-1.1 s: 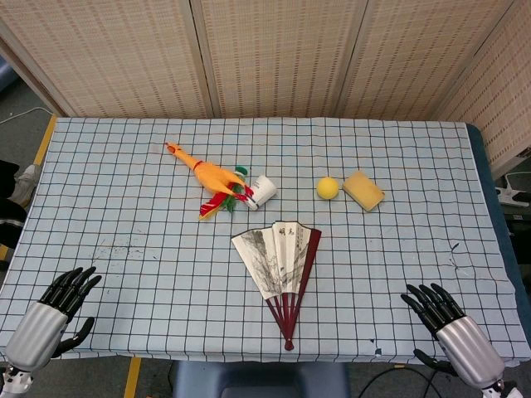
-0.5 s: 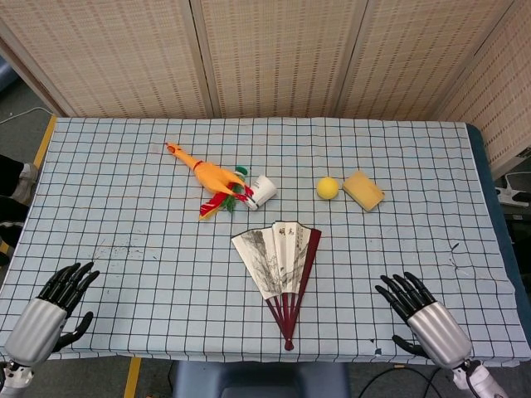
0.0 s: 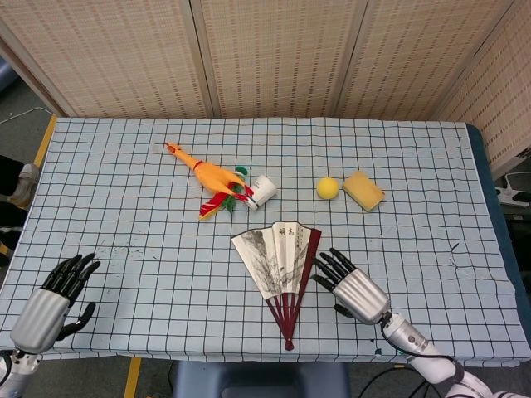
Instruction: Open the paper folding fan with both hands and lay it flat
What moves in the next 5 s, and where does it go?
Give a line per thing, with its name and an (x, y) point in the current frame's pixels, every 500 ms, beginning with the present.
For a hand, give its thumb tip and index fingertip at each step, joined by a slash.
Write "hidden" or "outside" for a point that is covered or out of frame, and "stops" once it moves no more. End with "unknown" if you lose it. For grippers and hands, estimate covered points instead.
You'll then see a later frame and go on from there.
paper folding fan with dark red ribs: (280, 267) (280, 267) (280, 267) (273, 267) (258, 260) (229, 253) (199, 258) (177, 265) (177, 265) (185, 258) (197, 243)
left robot hand: (93, 303)/(100, 263) (93, 296)/(100, 255) (91, 293)/(98, 253) (91, 293)/(98, 253) (106, 295)/(114, 265) (134, 293)/(141, 270) (158, 286)/(163, 246) (170, 291)/(178, 244) (156, 289)/(170, 257) (155, 285)/(166, 261) (154, 282)/(161, 260)
right robot hand: (335, 307)/(311, 276) (319, 293)/(299, 267) (304, 284)/(291, 266) (293, 283)/(284, 269) (276, 272)/(272, 263) (247, 255)/(244, 247) (218, 259)/(215, 251) (197, 264)/(194, 256) (197, 266)/(194, 258) (209, 260)/(205, 252) (233, 251)/(229, 242)

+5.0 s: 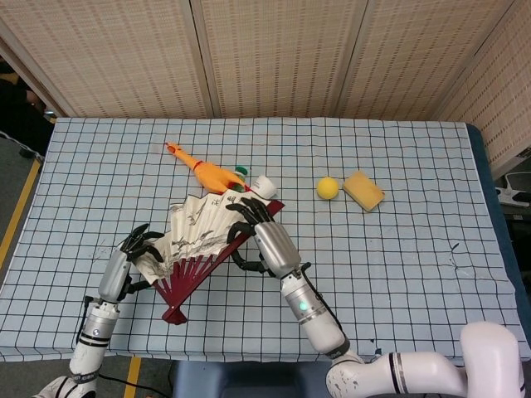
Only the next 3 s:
paper folding fan with dark red ribs: (197, 243) (215, 232) (227, 219) (236, 224) (241, 233) (257, 245) (276, 266)
left robot hand: (154, 282)/(161, 260) (144, 276)/(150, 258) (139, 270)/(141, 255) (136, 269)/(136, 253) (135, 277)/(139, 259) (142, 270)/(146, 242) (138, 282)/(142, 244)
right robot hand: (233, 251)/(229, 242) (264, 245)/(259, 235) (289, 240)/(284, 231) (303, 235)/(298, 227) (314, 241)/(310, 234) (324, 261)/(311, 223) (347, 294)/(326, 248)

